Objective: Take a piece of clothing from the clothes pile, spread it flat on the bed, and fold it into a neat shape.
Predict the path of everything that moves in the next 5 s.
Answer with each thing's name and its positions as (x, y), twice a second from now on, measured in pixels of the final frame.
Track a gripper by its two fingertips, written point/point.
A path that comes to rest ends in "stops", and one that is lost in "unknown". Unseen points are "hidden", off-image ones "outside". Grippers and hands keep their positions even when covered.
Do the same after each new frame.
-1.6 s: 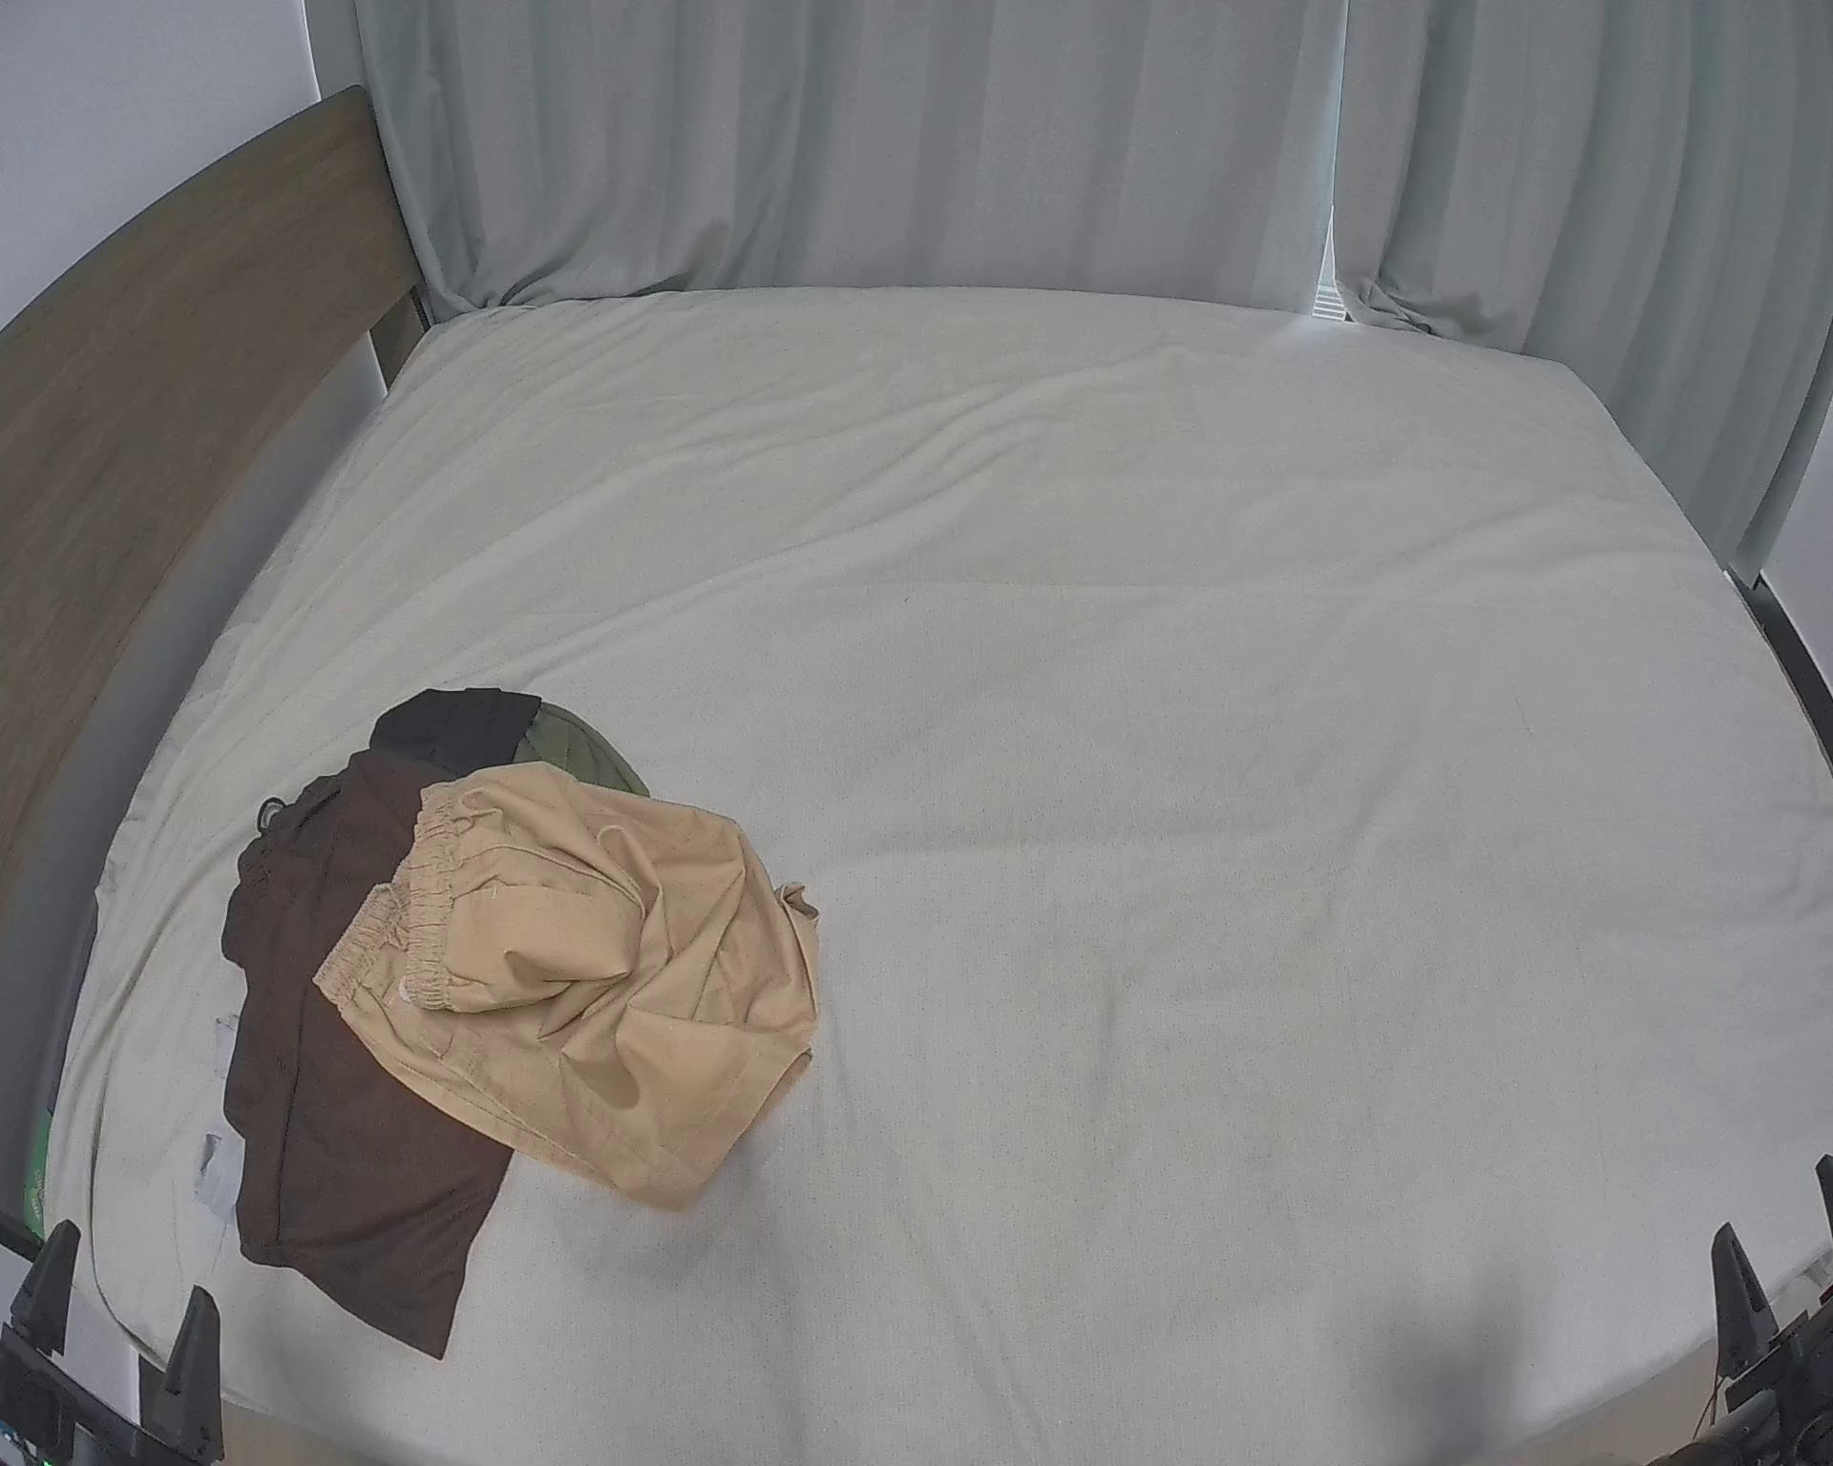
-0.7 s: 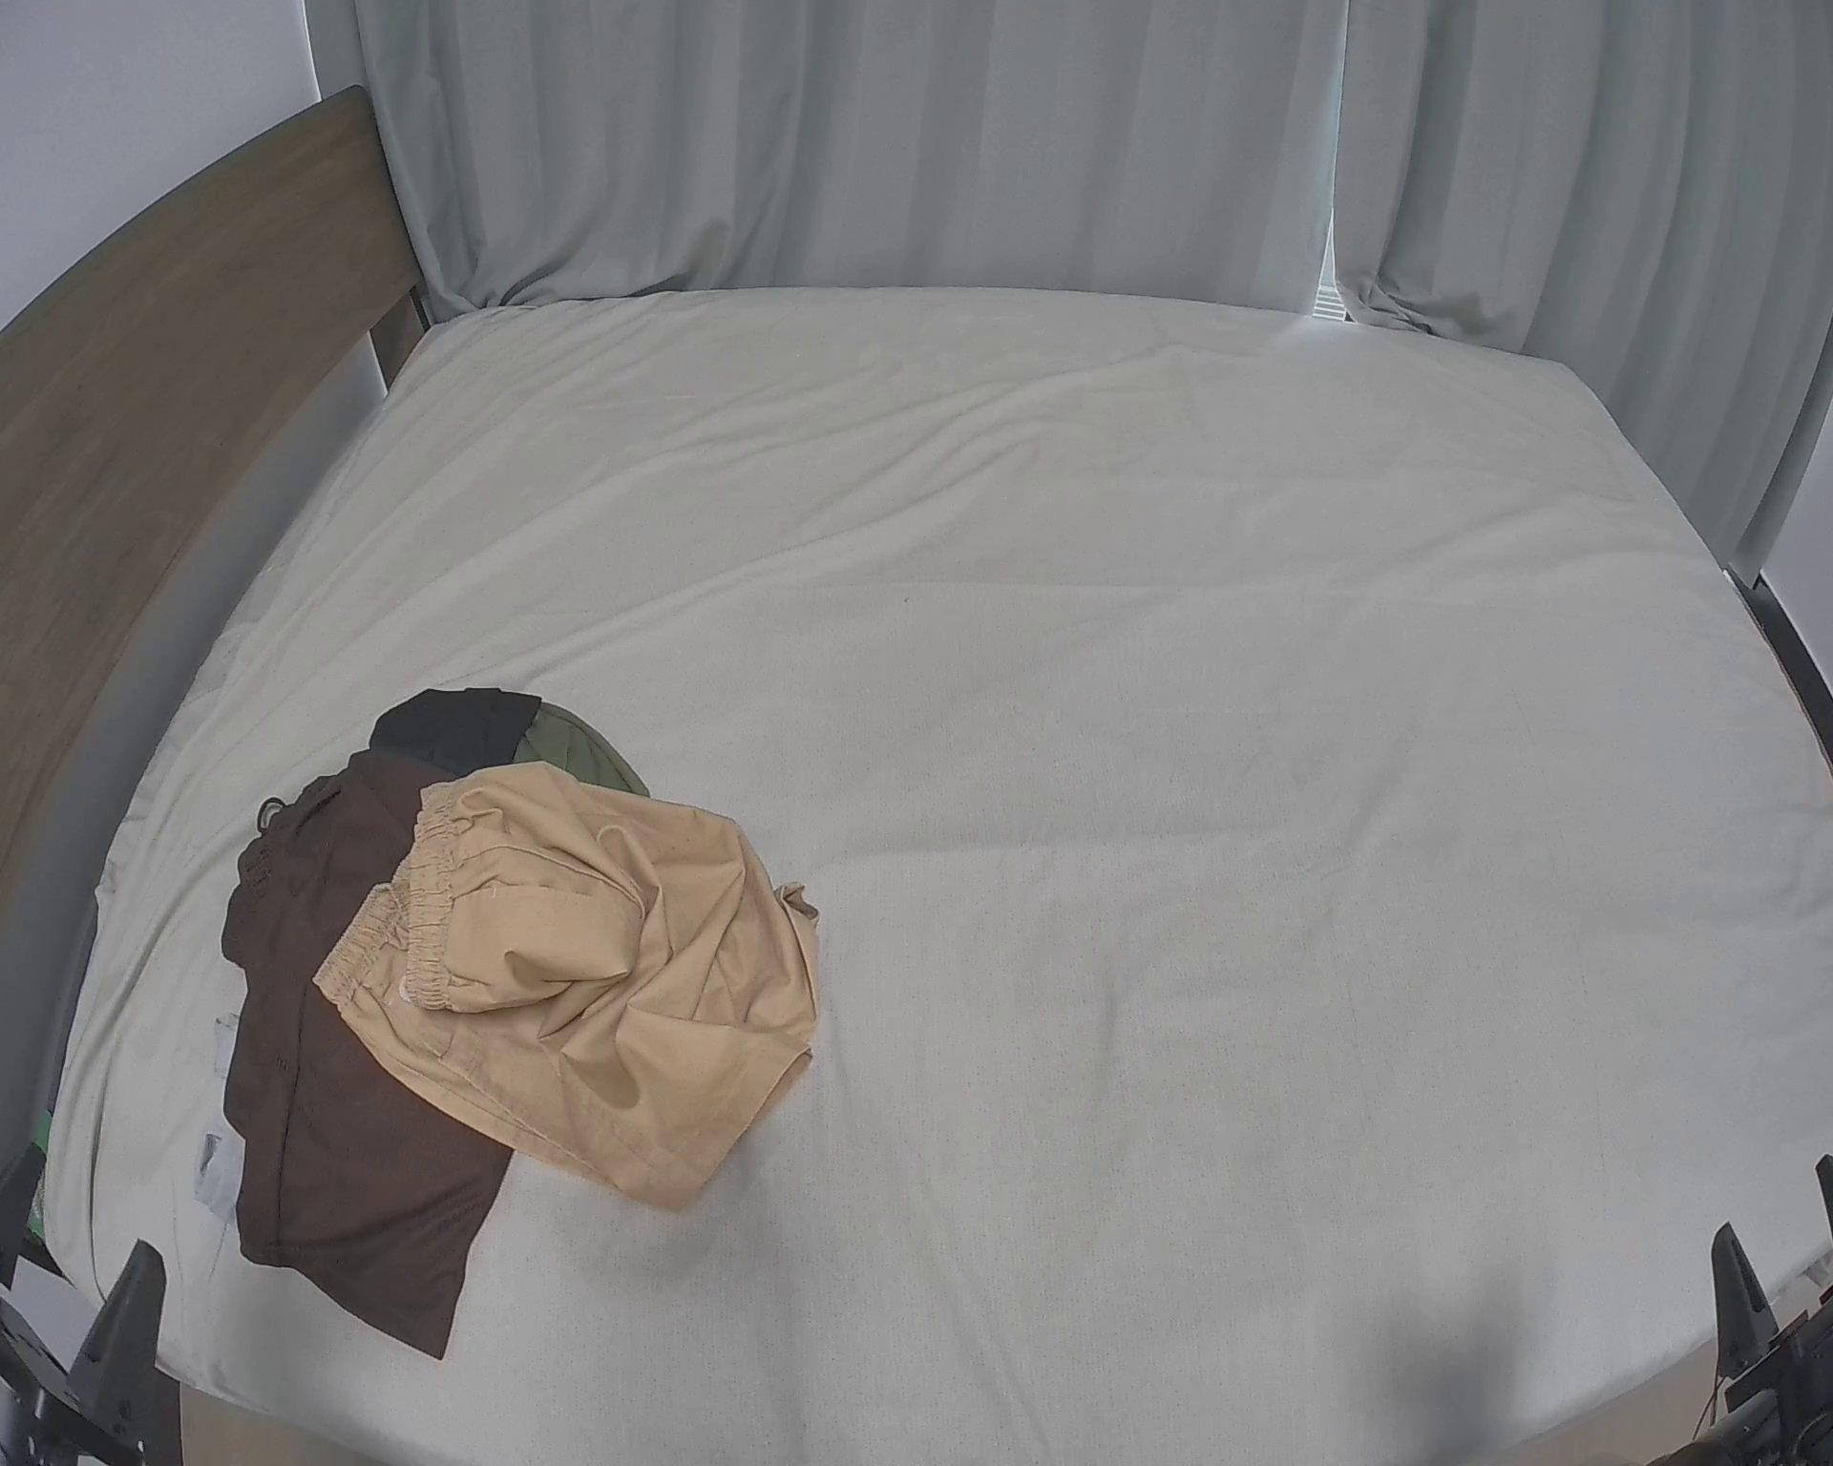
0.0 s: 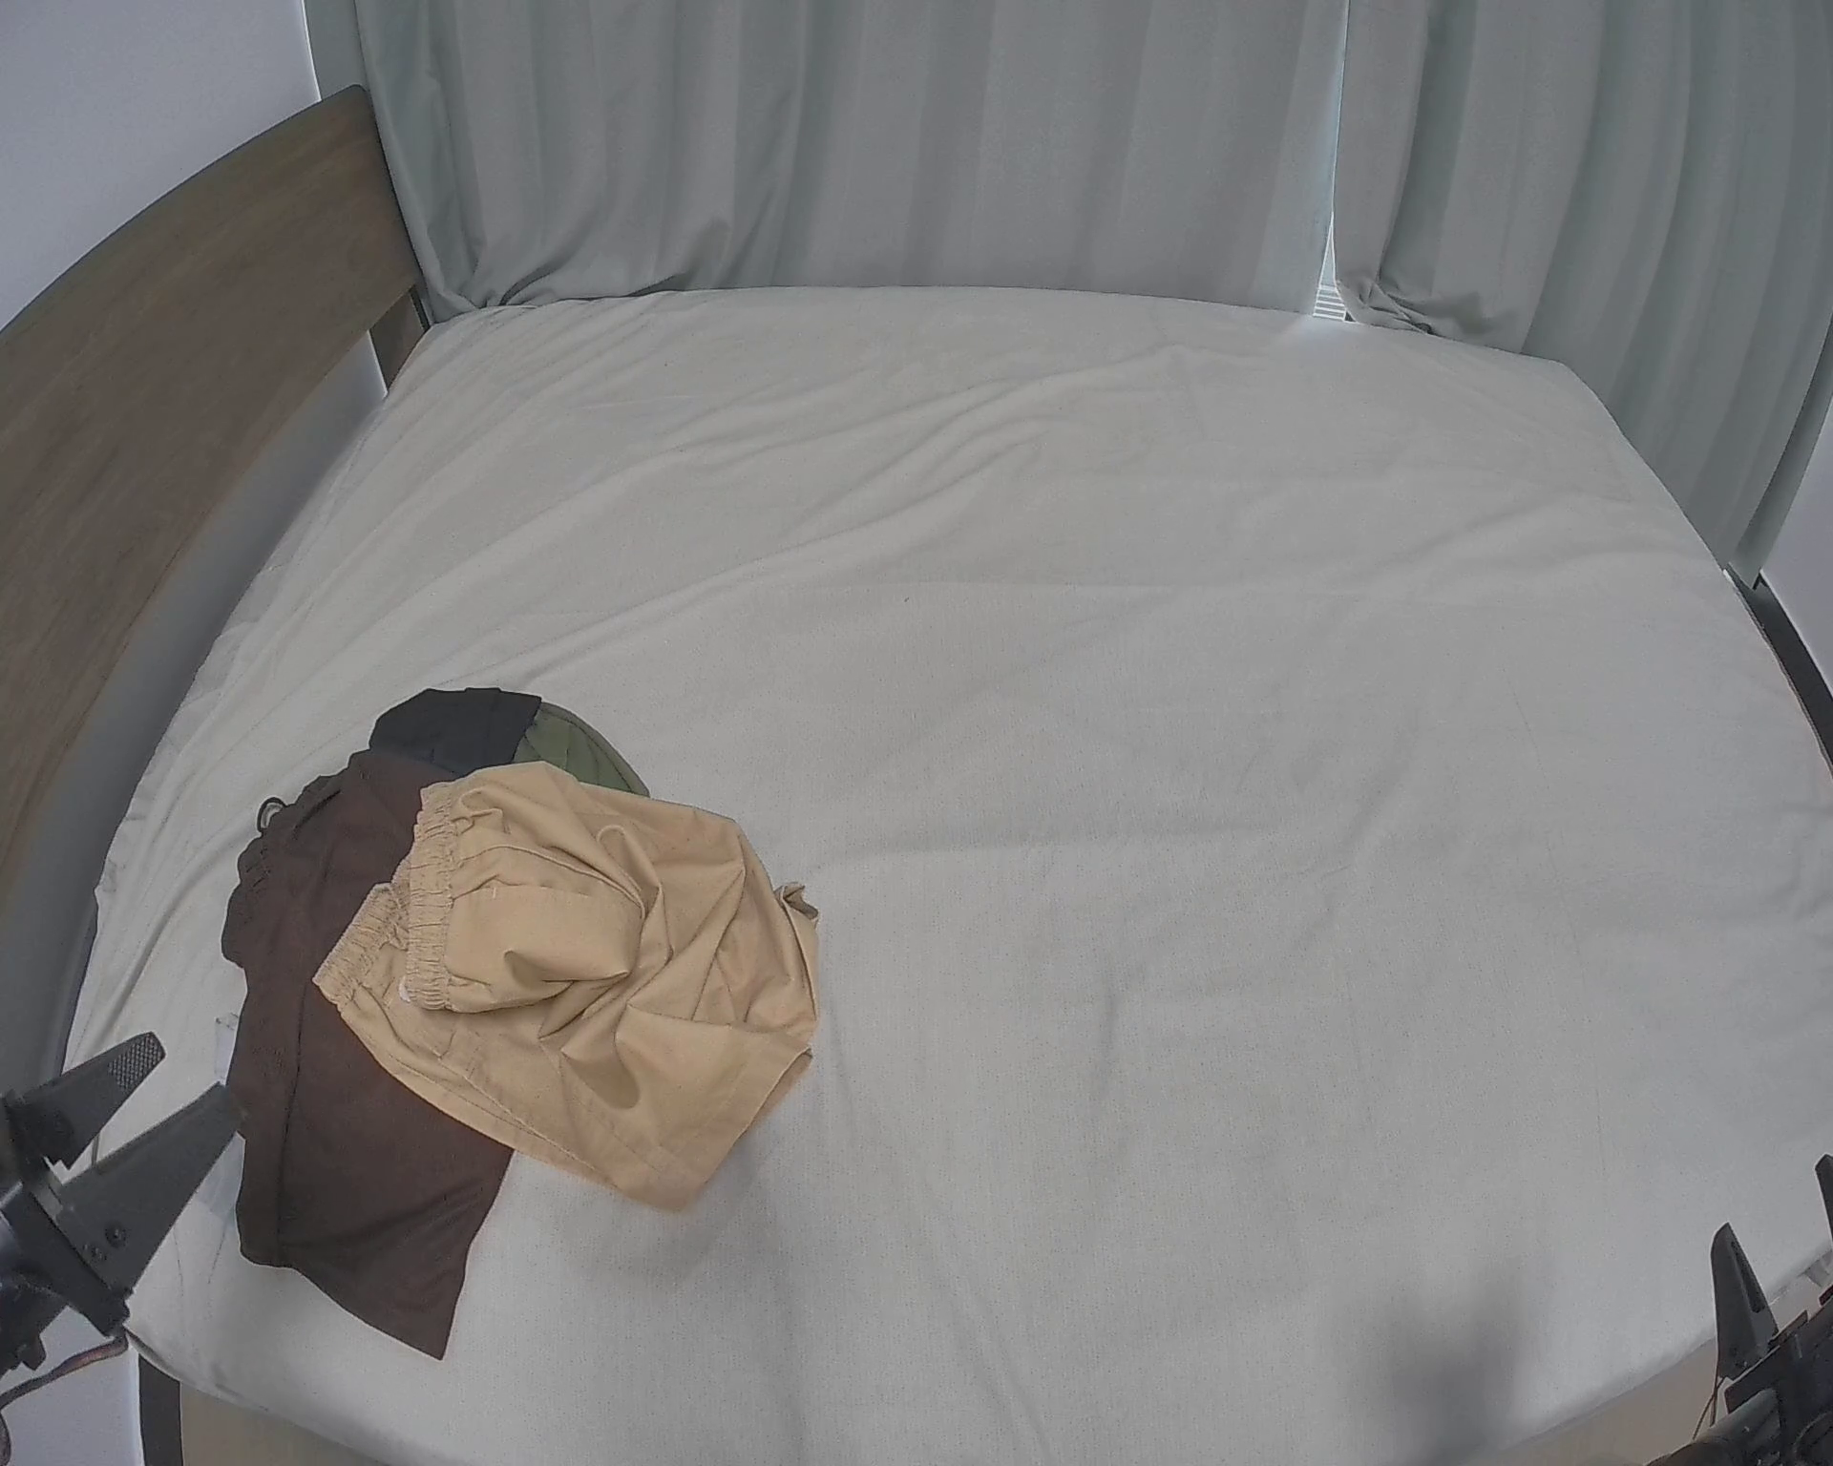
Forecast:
tan drawstring shorts: (587, 974) (587, 974) (587, 974) (587, 974) (587, 974) (587, 974) (587, 974) (589, 974) (597, 974) (615, 979) (628, 979)
robot's left gripper: (151, 1040)/(219, 1099) (259, 945)/(344, 947) (309, 898)/(389, 875) (340, 899)/(414, 868) (386, 897)/(455, 864) (434, 900)/(493, 867) (452, 879)/(508, 846) (490, 881)/(498, 876) (491, 865)/(494, 863) (497, 823)/(500, 820) (513, 764)/(516, 760)

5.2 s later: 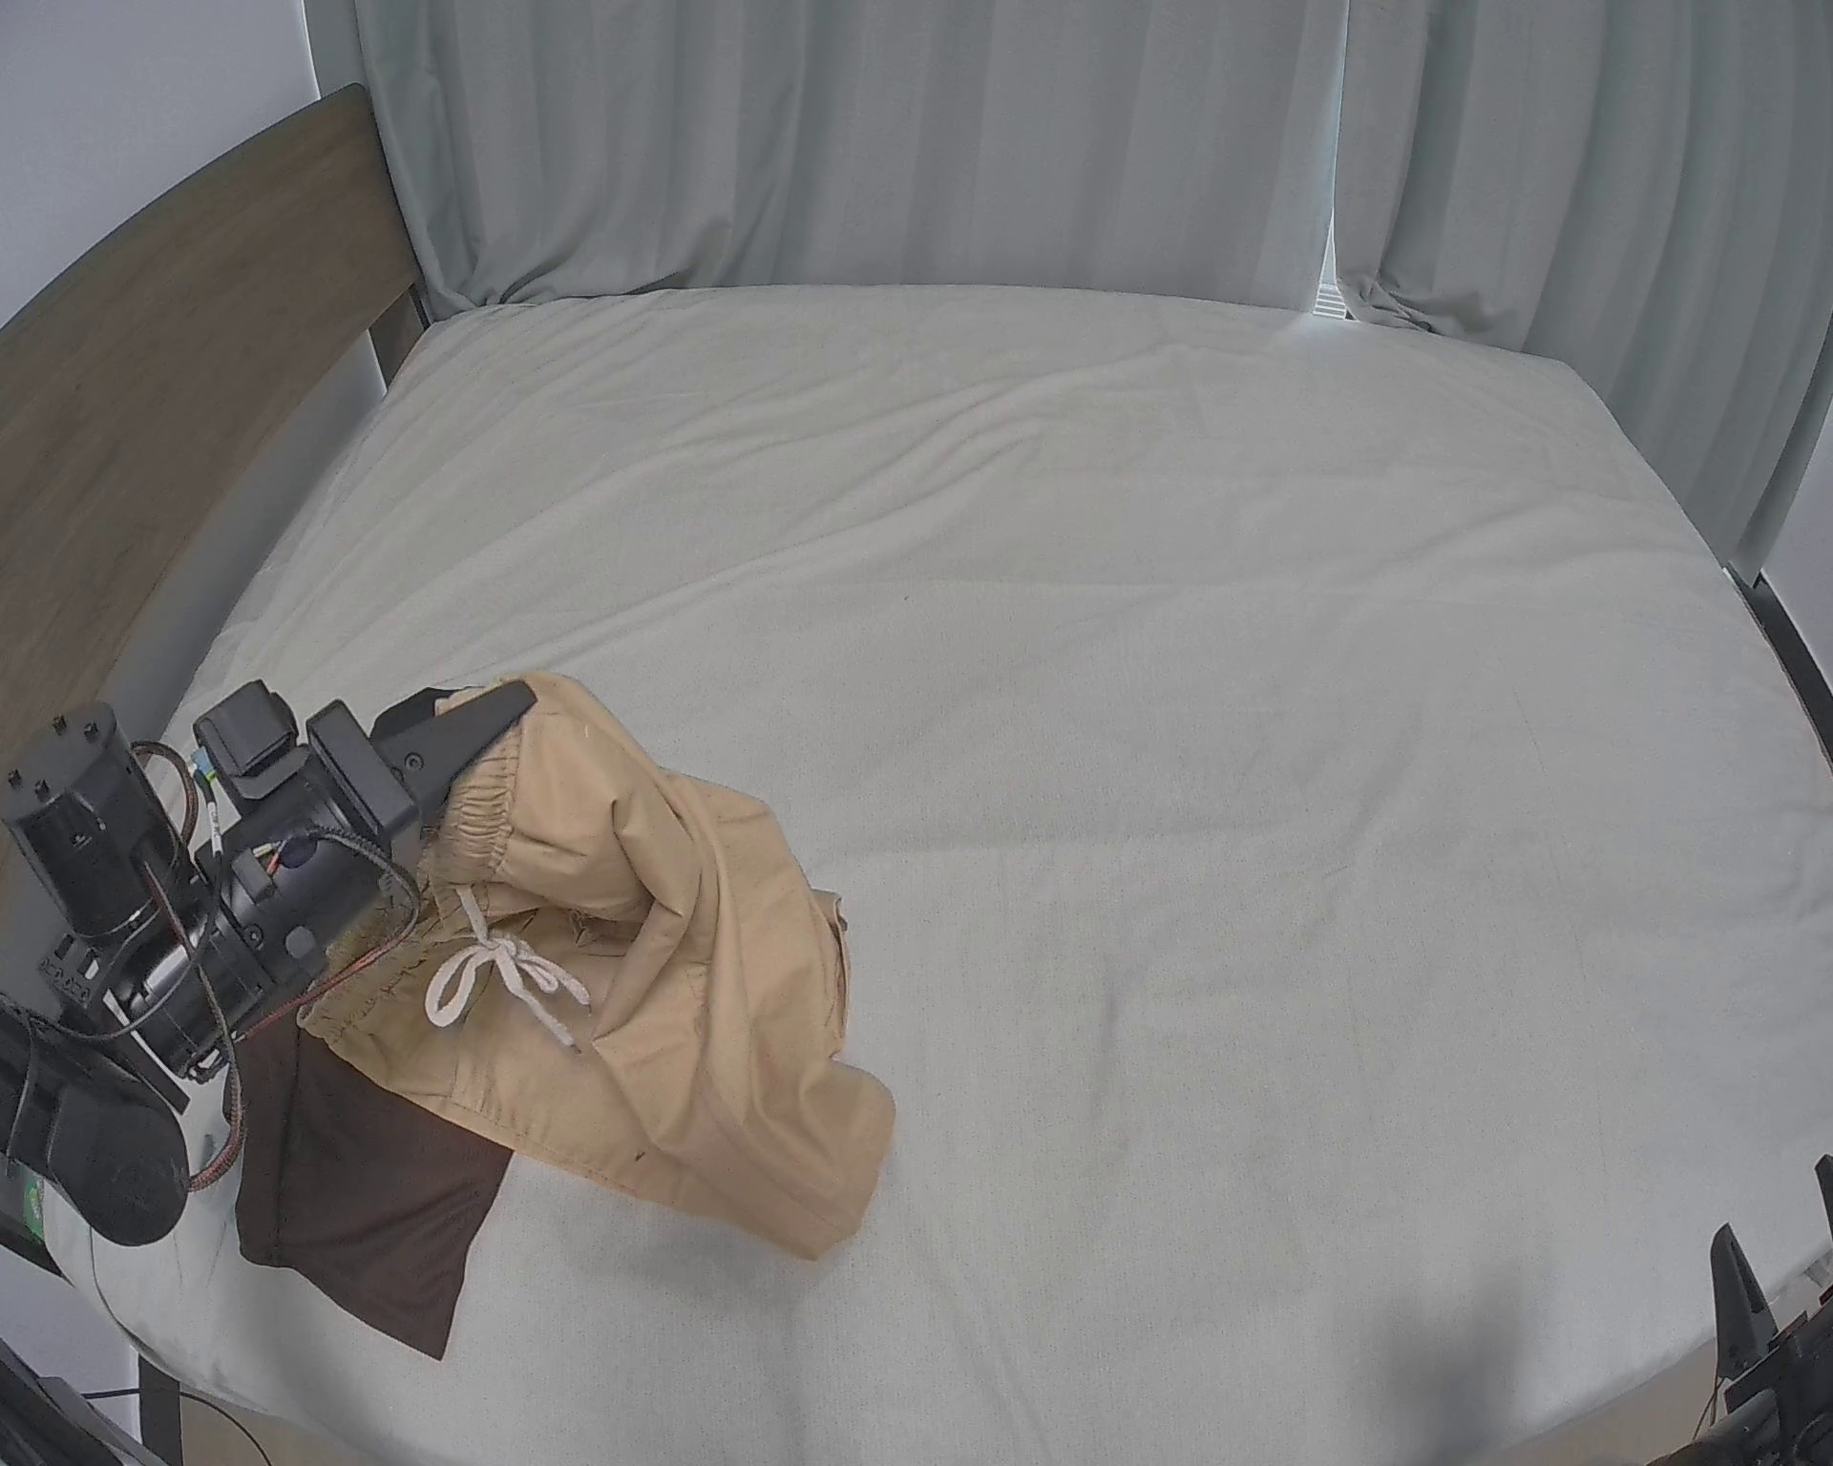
tan drawstring shorts: (630, 976) (653, 942) (776, 913) (916, 959) (1151, 959) (1219, 966) (1165, 1011) (1085, 1042) (1043, 1044) (1020, 1044) (1017, 1047)
robot's left gripper: (520, 698)/(522, 692) (559, 562)/(561, 552) (739, 538)/(740, 526) (1019, 613)/(1023, 601) (1369, 622)/(1375, 611) (1541, 397)/(1544, 380) (1117, 769)/(1123, 761) (860, 881)/(865, 877) (676, 868)/(681, 864) (595, 900)/(600, 898) (637, 938)/(643, 937)
robot's right gripper: (1731, 1219)/(1826, 1155) (1731, 1219)/(1826, 1155) (1731, 1219)/(1826, 1155) (1731, 1219)/(1826, 1155) (1731, 1219)/(1826, 1155) (1731, 1219)/(1826, 1155) (1731, 1219)/(1826, 1155) (1731, 1219)/(1826, 1155) (1731, 1219)/(1826, 1155) (1732, 1219)/(1827, 1154) (1784, 1169)/outside

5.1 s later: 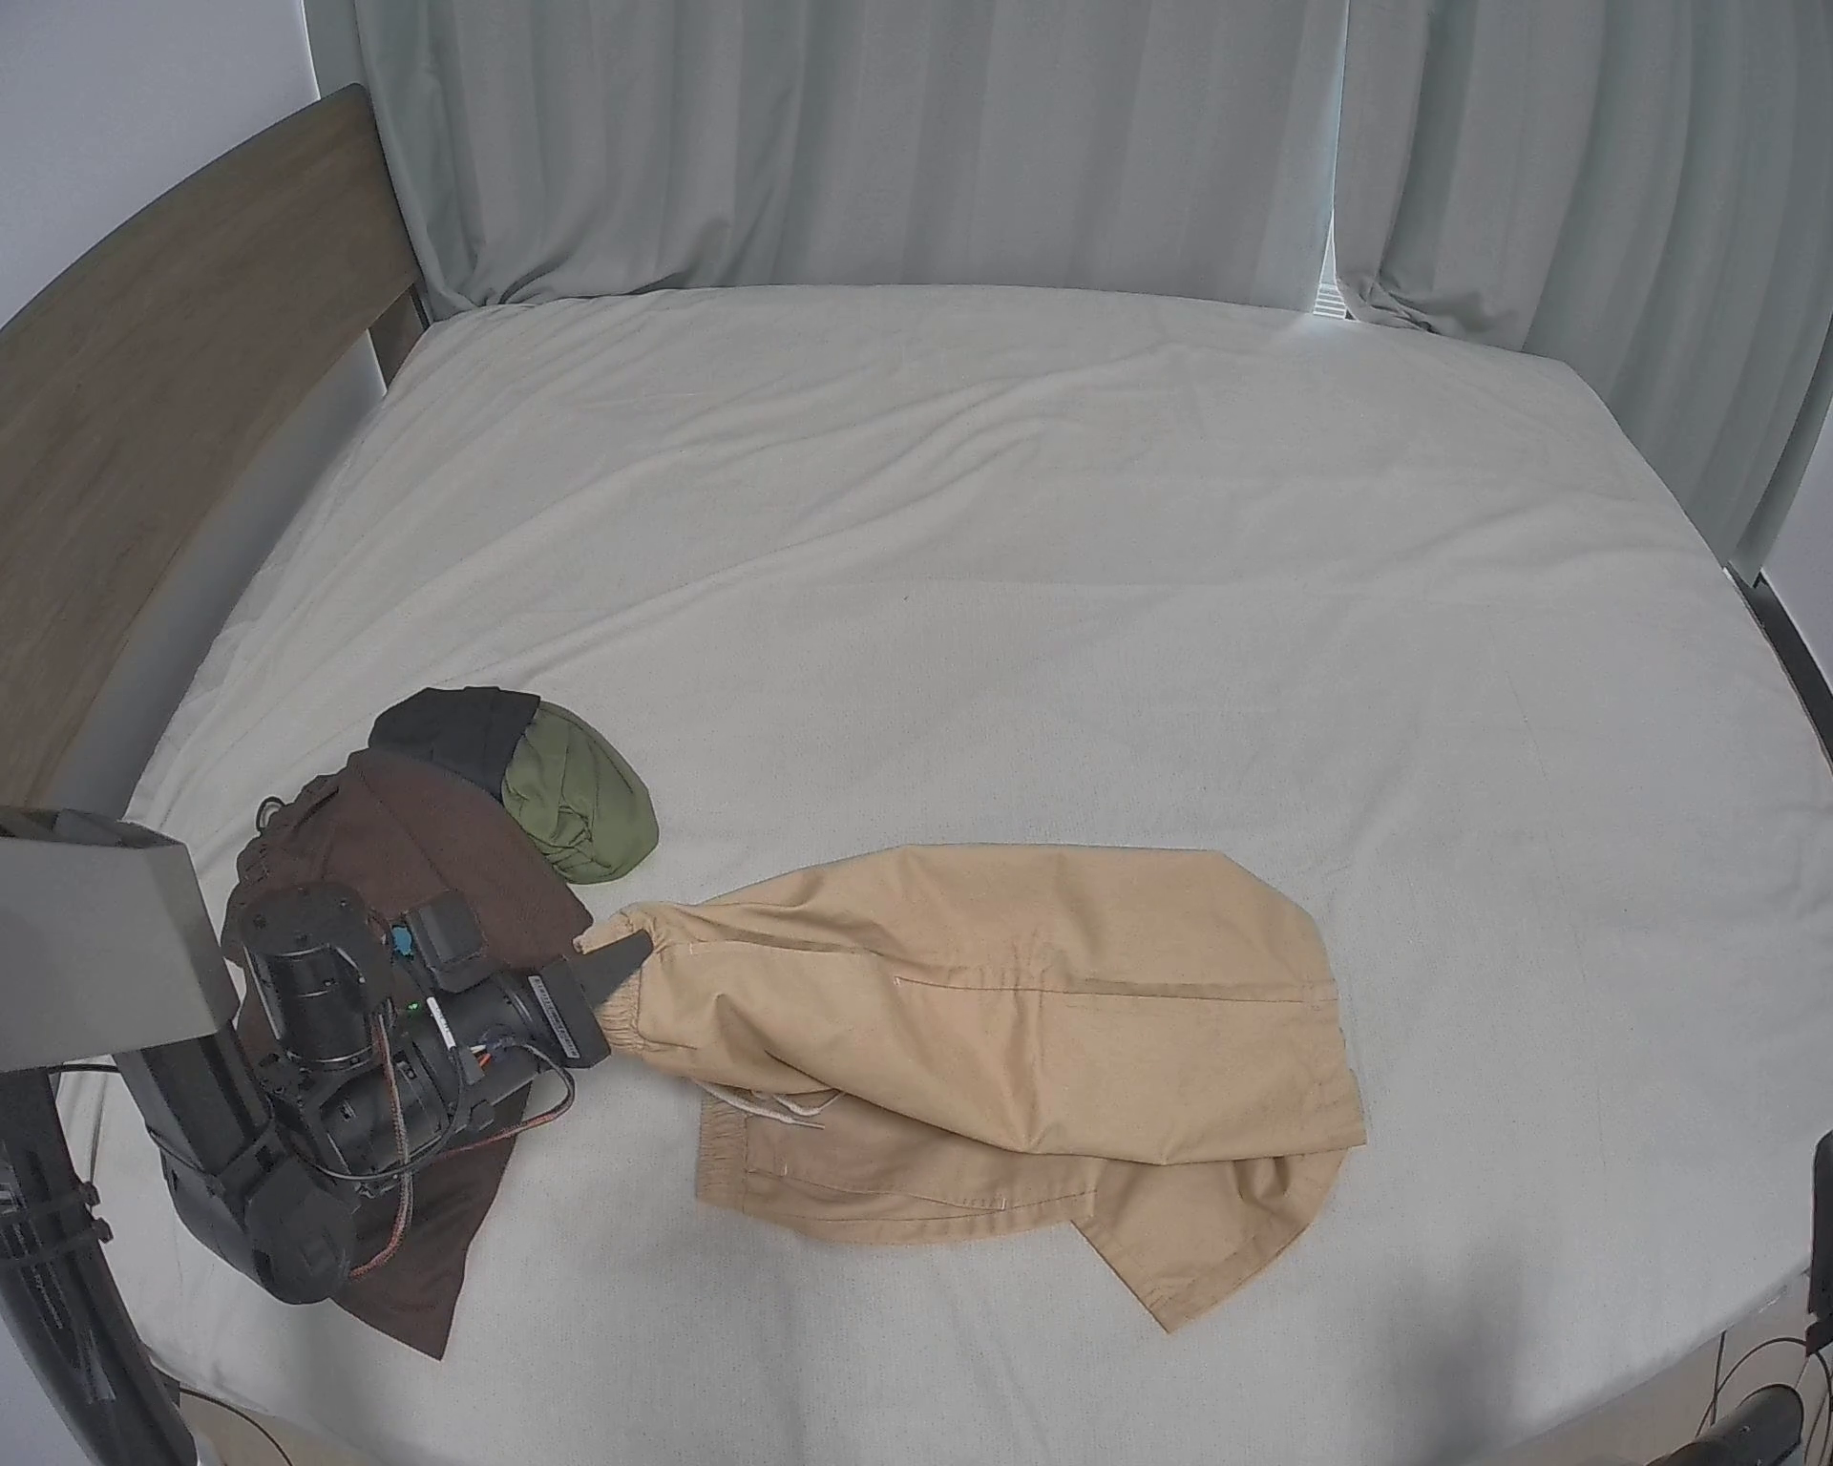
robot's right gripper: (1829, 1130)/outside outside (1701, 782)/(1767, 747) (1525, 945)/(1593, 884) (1468, 934)/(1521, 917) (1397, 955)/(1457, 947) (1340, 968)/(1400, 968) (1257, 981)/(1323, 988) (1222, 990)/(1291, 991) (1278, 916)/(1338, 922) (1258, 962)/(1319, 967)

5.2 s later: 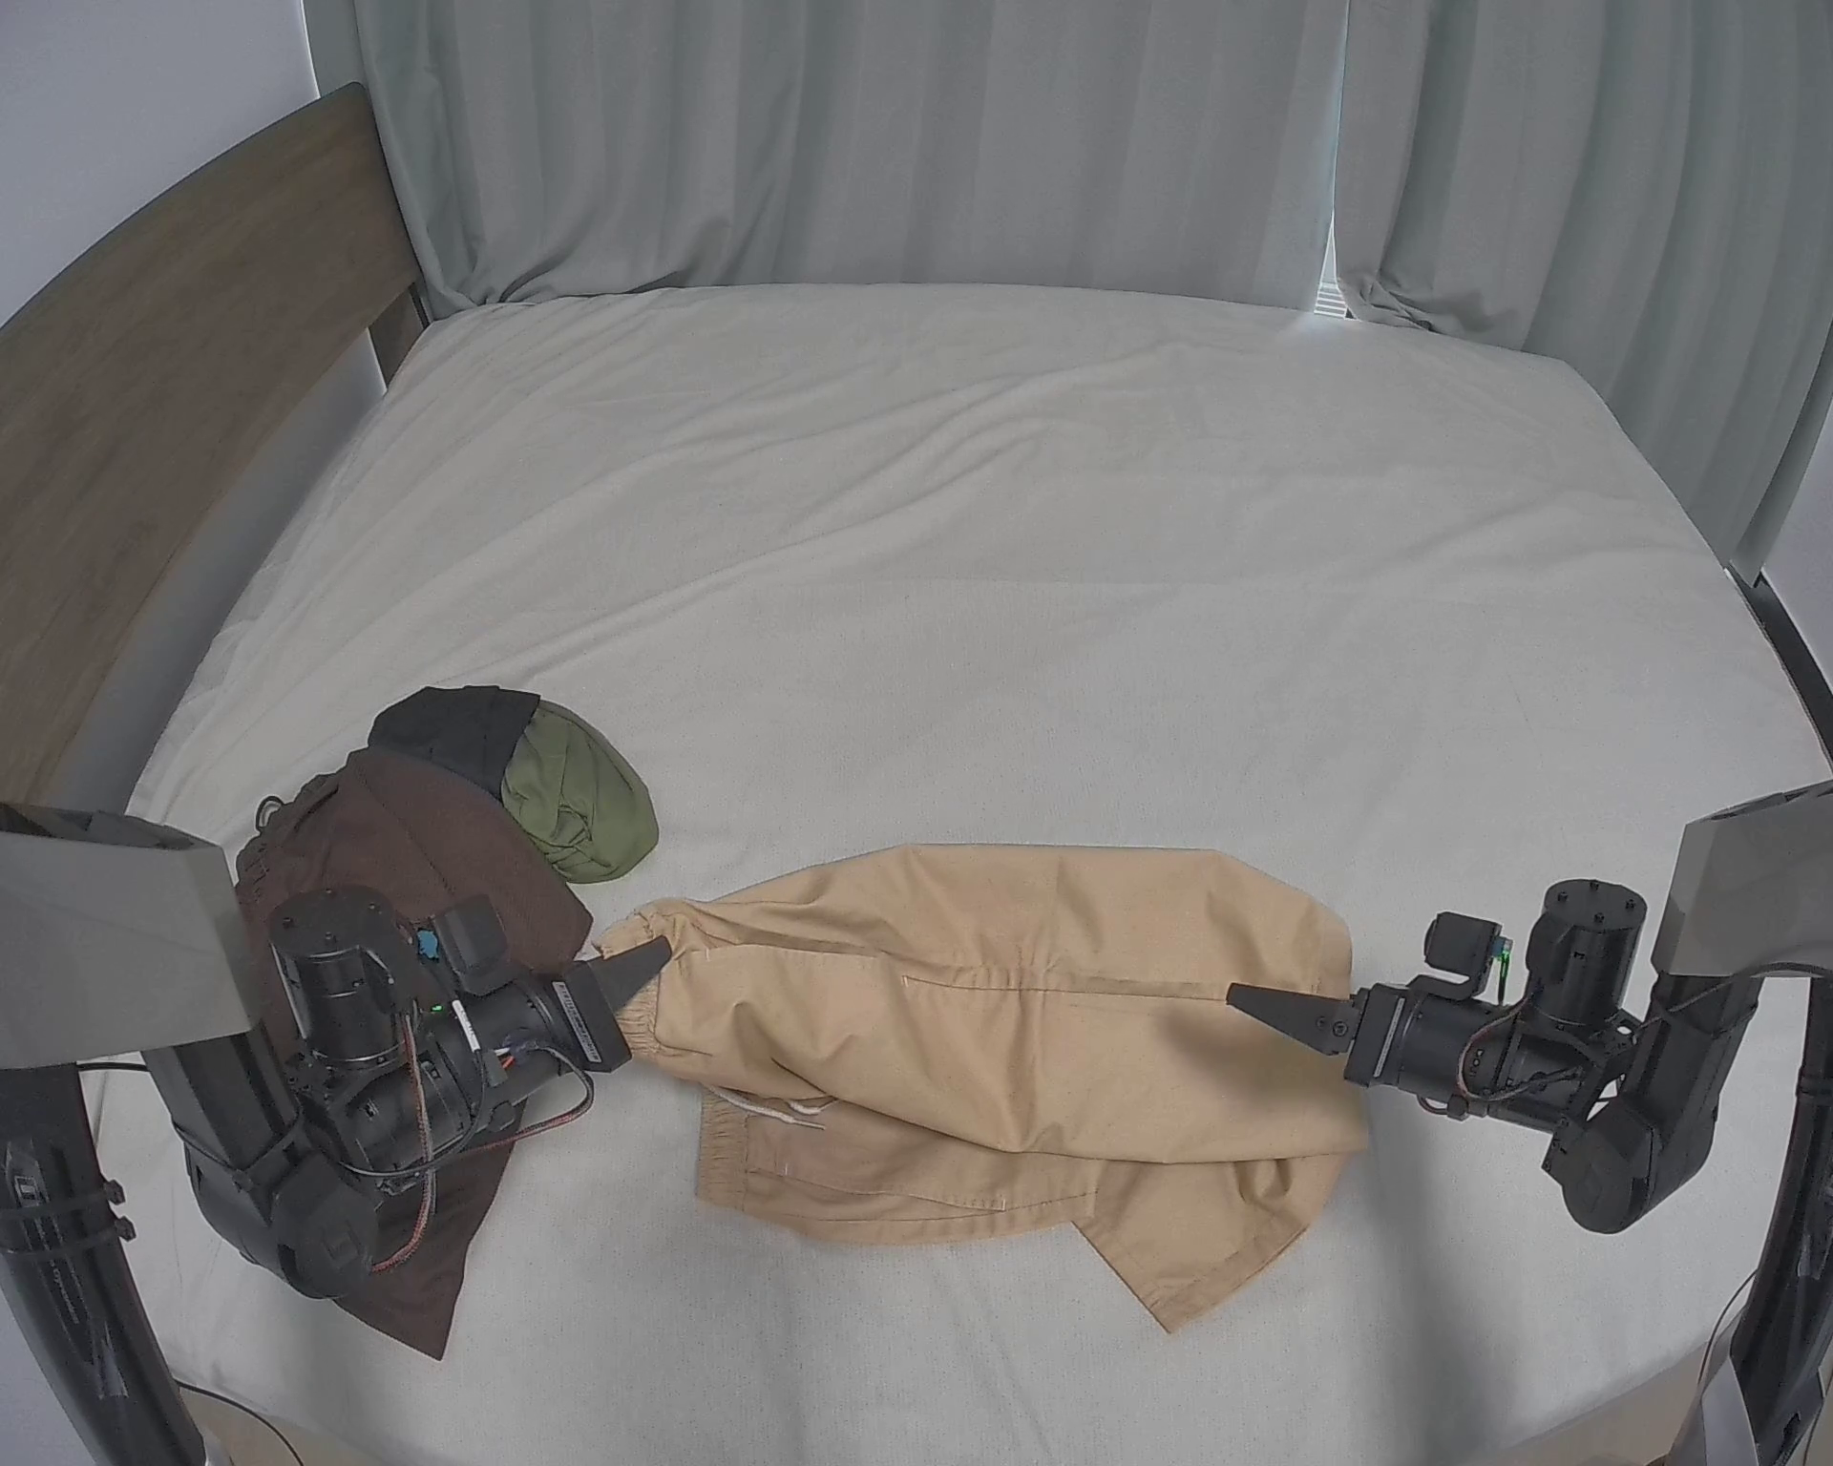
tan drawstring shorts: (1017, 1048) (1017, 1048) (1017, 1045) (1012, 1021) (1006, 987) (1012, 961) (1023, 946) (1023, 935) (1010, 931) (1003, 931) (986, 920)
robot's left gripper: (658, 945)/(664, 945) (659, 943)/(665, 943) (662, 934)/(668, 934) (651, 833)/(657, 833) (618, 763)/(623, 766) (577, 757)/(582, 761) (574, 753)/(579, 756) (558, 750)/(562, 753) (534, 739)/(539, 742) (531, 735)/(535, 738) (531, 705)/(536, 707)
robot's right gripper: (1237, 984)/(1299, 986) (1212, 998)/(1277, 995) (1249, 990)/(1252, 990) (1283, 934)/(1285, 934) (1348, 834)/(1350, 834) (1422, 719)/(1423, 719) (1456, 681)/(1456, 682) (1483, 656)/(1484, 658) (1487, 656)/(1487, 657) (1468, 673)/(1468, 674) (1433, 639)/(1434, 640)

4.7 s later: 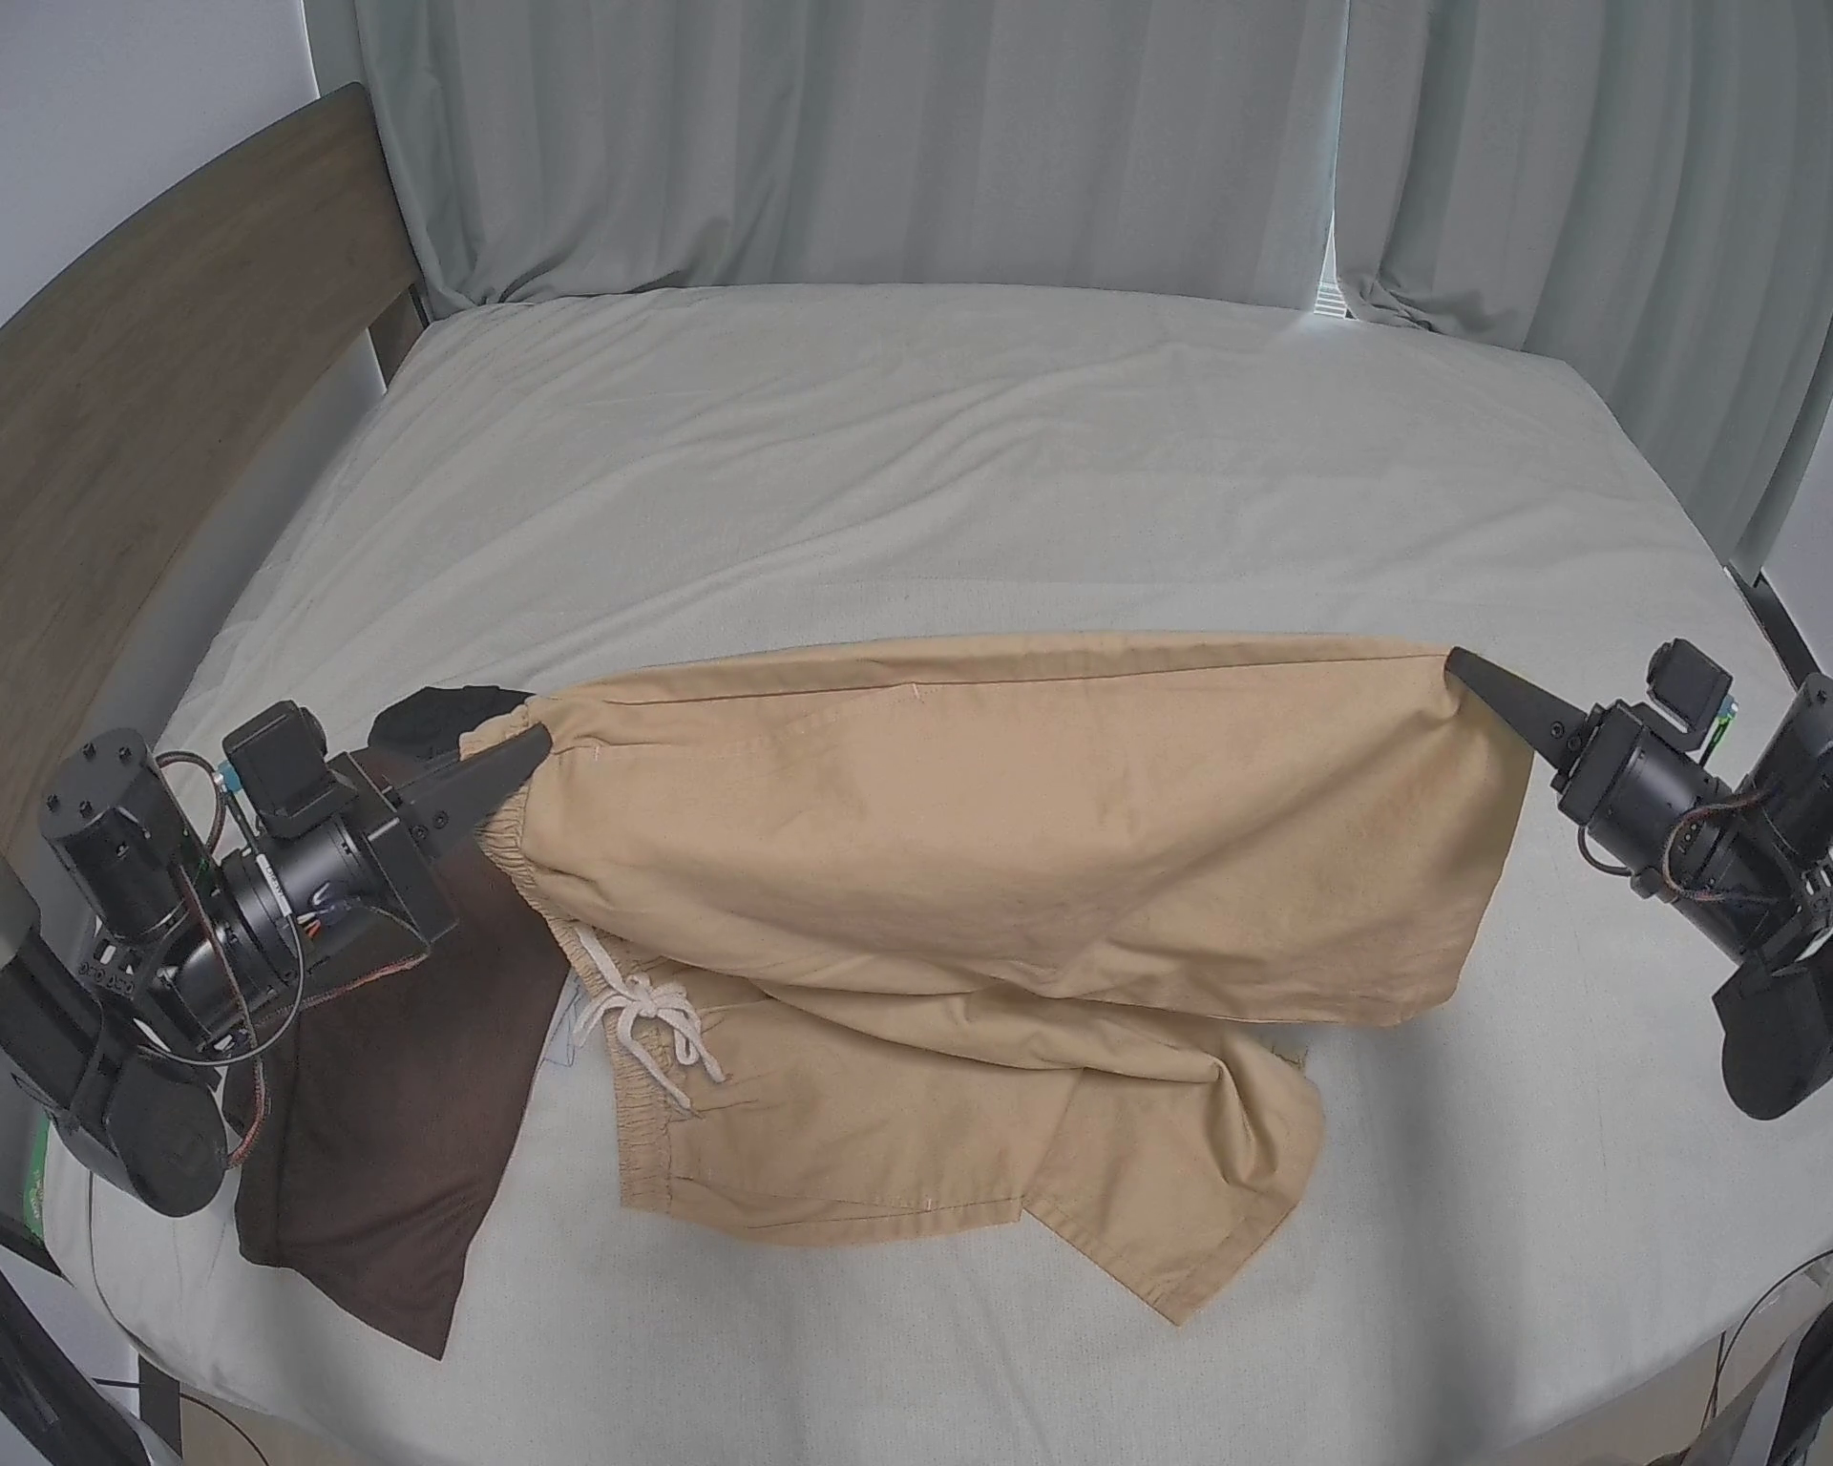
tan drawstring shorts: (1000, 925) (977, 916) (971, 916) (966, 915) (960, 913) (959, 916) (959, 919) (952, 932) (949, 941) stops
robot's left gripper: (530, 731)/(535, 734) (534, 690)/(539, 691) (558, 689)/(563, 689) (590, 682)/(594, 682) (613, 668)/(618, 668) (625, 666)/(630, 665) (631, 663)/(635, 662) (636, 654)/(642, 652) (635, 680)/(696, 650) (603, 772)/(665, 734) (554, 871)/(614, 852)
robot's right gripper: (1461, 652)/(1462, 653) (1411, 642)/(1413, 643) (1360, 653)/(1361, 654) (1329, 633)/(1331, 634) (1304, 630)/(1306, 631) (1289, 651)/(1291, 651) (1283, 648)/(1285, 648) (1277, 618)/(1280, 619) (1260, 615)/(1306, 630) (1263, 641)/(1311, 664) (1295, 797)/(1352, 820)

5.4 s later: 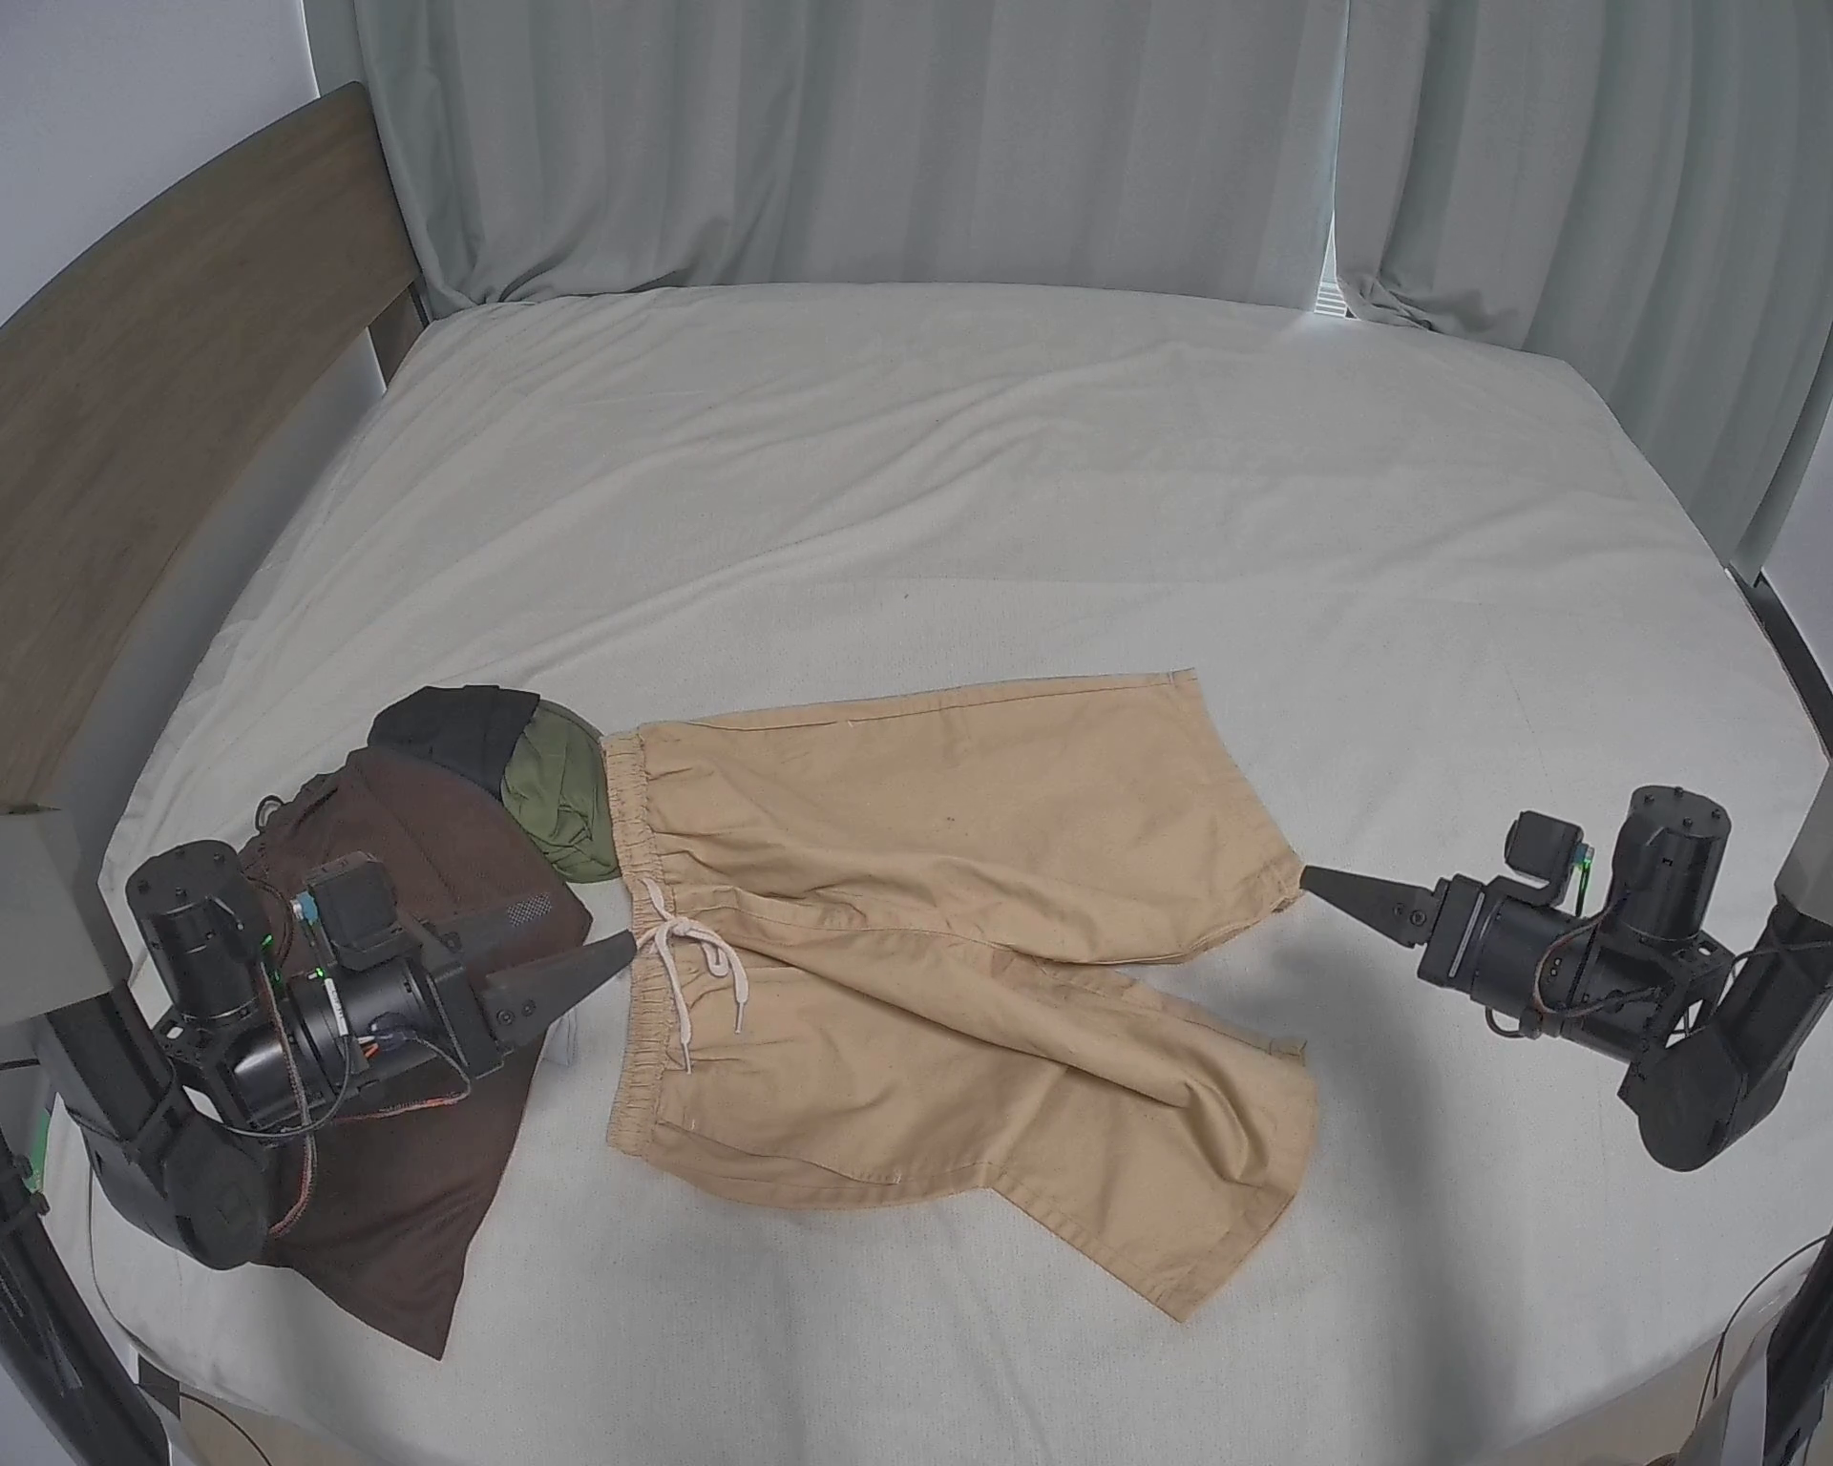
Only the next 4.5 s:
robot's left gripper: (546, 897)/(624, 940) (559, 918)/(636, 961) (559, 903)/(637, 944) (557, 888)/(635, 928) (562, 895)/(640, 936) (564, 897)/(642, 937) (567, 900)/(645, 940) (568, 911)/(646, 949) (572, 927)/(650, 966) (580, 970)/(657, 1015)
robot's right gripper: (1310, 866)/(1369, 887) (1296, 968)/(1357, 991) (1259, 1064)/(1324, 1084) (1213, 1070)/(1277, 1093) (1230, 1014)/(1290, 1047) (1248, 1022)/(1282, 1039) (1272, 932)/(1275, 934) (1264, 898)/(1267, 900) (1277, 870)/(1280, 872) (1257, 819)/(1334, 845)

